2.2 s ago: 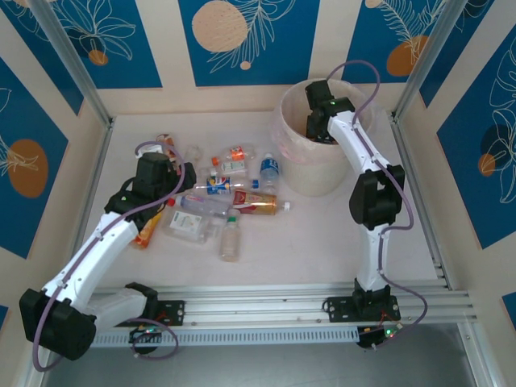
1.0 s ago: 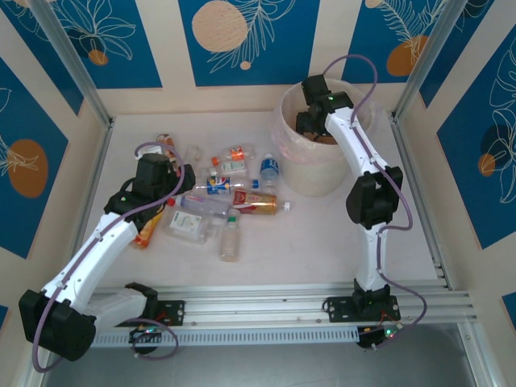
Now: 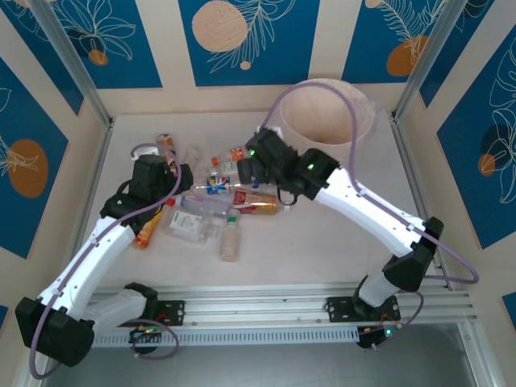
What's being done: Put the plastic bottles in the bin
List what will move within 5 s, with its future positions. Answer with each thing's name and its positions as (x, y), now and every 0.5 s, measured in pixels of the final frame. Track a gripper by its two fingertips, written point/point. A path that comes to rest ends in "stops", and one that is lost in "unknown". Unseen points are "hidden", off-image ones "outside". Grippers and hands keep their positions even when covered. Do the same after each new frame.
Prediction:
clear bottle with green neck band: (231, 237) (232, 237) (234, 238) (236, 238) (242, 239) (244, 239) (252, 203) (278, 135) hidden hidden hidden
robot's right gripper: (248, 166)/(282, 159) (222, 236)/(252, 230) (222, 240)/(249, 236) (228, 237)/(250, 235) (236, 242)/(252, 239) (235, 244)/(251, 240) (238, 212)/(256, 206) (266, 118)/(285, 115) (287, 79)/(307, 79) (305, 98)/(322, 99) (312, 123)/(329, 123)

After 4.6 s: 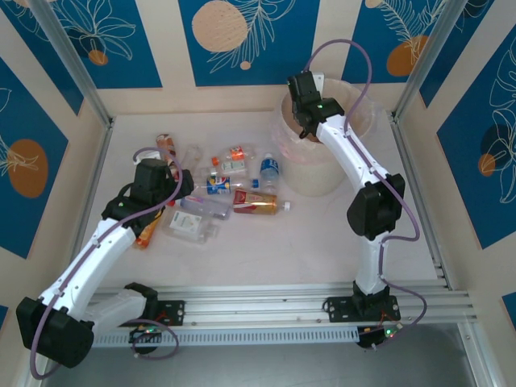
robot's left gripper: (154, 185)/(184, 177) (154, 185)/(184, 176) (153, 185)/(184, 176) (152, 184)/(183, 176) (152, 184)/(182, 176) (152, 184)/(182, 176) (150, 185)/(181, 177) (149, 203)/(179, 194) (129, 213)/(158, 204) (134, 223)/(160, 214) (131, 225)/(152, 215)
robot's right gripper: (306, 105)/(323, 105) (314, 126)/(330, 127) (307, 140)/(323, 140) (298, 153)/(317, 153) (292, 164)/(312, 164) (288, 146)/(316, 145) (298, 119)/(331, 117) (274, 124)/(311, 115) (254, 165)/(286, 149) (263, 163)/(296, 148) (263, 162)/(297, 147)

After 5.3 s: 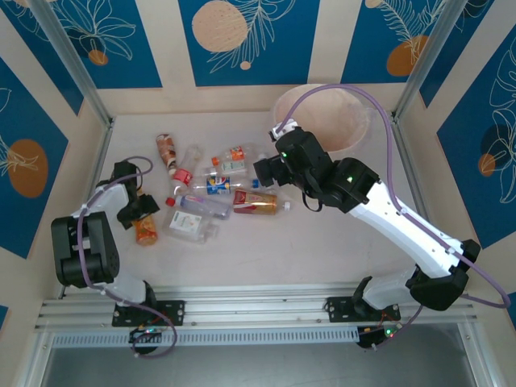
orange juice bottle: (143, 219) (139, 215) (159, 191) (179, 166) (205, 149) (232, 150) (249, 150) (256, 132) (293, 81) (298, 100) (300, 117)
robot's left gripper: (135, 223)/(152, 213) (135, 218)/(145, 210) (131, 200)/(140, 194) (160, 168)/(170, 164) (208, 145)/(217, 146) (243, 147)/(251, 152) (248, 146)/(255, 152) (236, 137)/(258, 155) (201, 138)/(231, 151) (183, 149)/(216, 154) (181, 151)/(213, 154)
robot's right gripper: (263, 162)/(298, 148) (263, 163)/(297, 149) (264, 161)/(298, 149) (261, 155)/(294, 146) (258, 139)/(288, 133) (247, 116)/(271, 111) (247, 112)/(257, 111) (257, 98)/(266, 96) (298, 46)/(310, 44) (293, 68)/(304, 67) (291, 111)/(300, 110)

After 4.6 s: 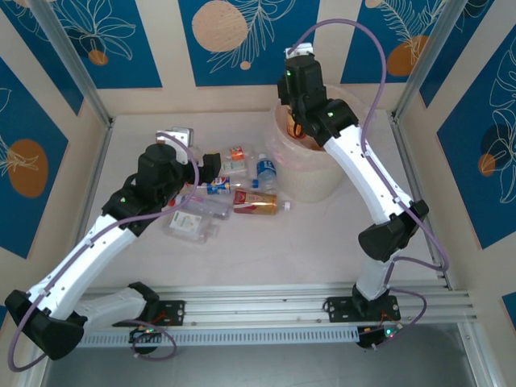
orange juice bottle: (297, 107) (301, 119) (306, 131) (303, 134) (298, 129) (302, 132) (306, 138) hidden hidden hidden hidden
robot's left gripper: (181, 149)/(214, 154) (181, 151)/(213, 154) (182, 155)/(213, 156) (183, 155)/(215, 156) (183, 155)/(214, 156) (182, 155)/(213, 155) (182, 158)/(213, 158) (154, 183)/(183, 172) (150, 173)/(173, 164) (156, 148)/(175, 140) (158, 154)/(175, 146)
robot's right gripper: (292, 76)/(303, 75) (293, 110)/(302, 110) (306, 109)/(315, 110) (302, 108)/(311, 110) (295, 103)/(304, 105) (293, 109)/(317, 112) (292, 97)/(323, 100) (276, 107)/(312, 105) (275, 125)/(311, 120) (275, 130)/(311, 125) (276, 132)/(312, 127)

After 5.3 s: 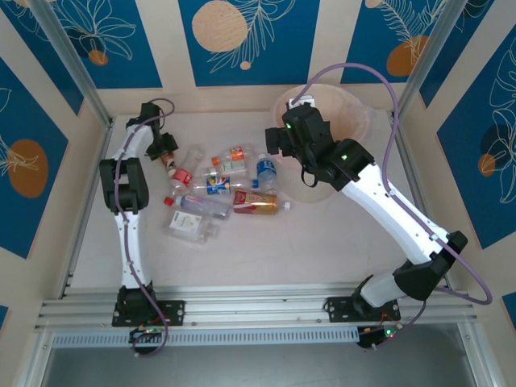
brown coffee bottle: (166, 154) (167, 136) (168, 118) (215, 117) (247, 113) (270, 105) (292, 98) (312, 94) (327, 94) hidden hidden
robot's left gripper: (161, 156)/(173, 151) (152, 139)/(165, 133) (166, 114)/(179, 108) (227, 111)/(238, 106) (242, 111)/(252, 106) (232, 111)/(252, 101) (186, 103)/(214, 98) (150, 125)/(183, 118) (143, 144)/(172, 133) (143, 155)/(172, 144) (144, 162)/(175, 156)
robot's right gripper: (275, 132)/(311, 127) (275, 136)/(309, 132) (263, 144)/(294, 138) (237, 153)/(260, 144) (229, 149)/(243, 142) (234, 141)/(242, 138) (266, 129)/(277, 127) (319, 113)/(330, 114) (322, 123)/(333, 123) (321, 135)/(345, 135) (318, 122)/(353, 125)

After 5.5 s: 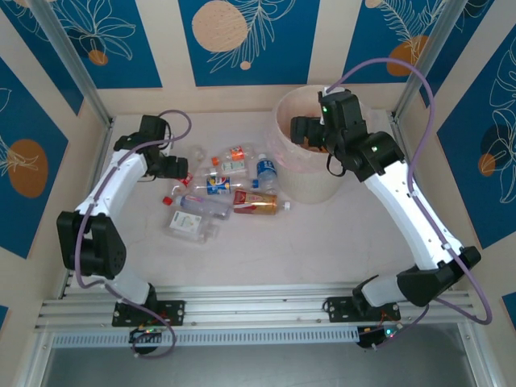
Pepsi bottle with blue cap: (223, 185) (223, 185) (223, 185) (223, 185) (223, 185) (223, 182) (221, 179) (220, 168) (226, 150) (232, 143) (235, 141)
robot's left gripper: (154, 172)/(180, 173) (165, 180)/(186, 181) (193, 176)/(210, 183) (204, 176)/(218, 190) (212, 177)/(222, 191) (213, 175)/(223, 190) (212, 177)/(221, 189) (213, 169)/(219, 179) (213, 148)/(221, 158) (225, 139)/(234, 149) (235, 141)/(243, 151)
robot's right gripper: (300, 124)/(335, 123) (297, 127)/(332, 126) (296, 128)/(331, 127) (299, 129)/(334, 128) (302, 127)/(337, 127) (302, 128)/(337, 128) (303, 128)/(338, 128) (305, 129)/(340, 130) (297, 130)/(329, 132) (268, 121)/(292, 122) (247, 109)/(264, 107)

